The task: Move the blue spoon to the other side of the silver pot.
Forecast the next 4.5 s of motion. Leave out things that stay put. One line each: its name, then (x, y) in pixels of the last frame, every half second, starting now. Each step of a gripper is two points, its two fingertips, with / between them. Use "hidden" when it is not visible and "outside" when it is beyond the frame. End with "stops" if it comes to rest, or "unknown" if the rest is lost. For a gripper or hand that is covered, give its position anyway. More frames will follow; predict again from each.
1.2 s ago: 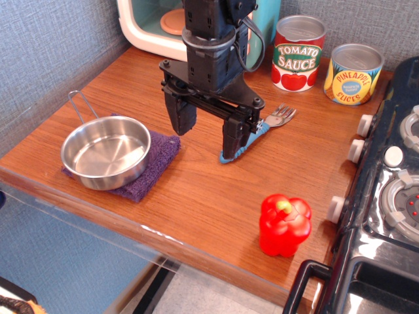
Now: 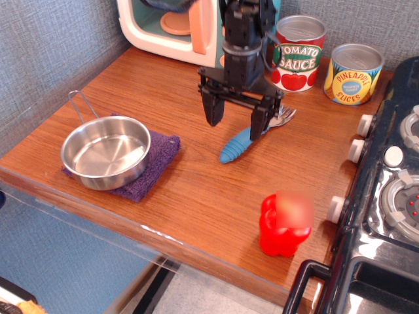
blue-handled fork: (257, 134) (256, 134) (255, 133) (247, 120) (172, 68) (105, 57) (85, 67) (79, 77) (93, 87) (97, 94)
black robot gripper: (213, 125)/(255, 139) (229, 136)/(263, 151) (240, 136)/(261, 145) (232, 124)/(252, 132) (156, 72)/(176, 81) (91, 59)/(110, 67) (72, 69)/(91, 78) (66, 79)/(84, 87) (74, 85)/(99, 93) (75, 69)/(109, 78)

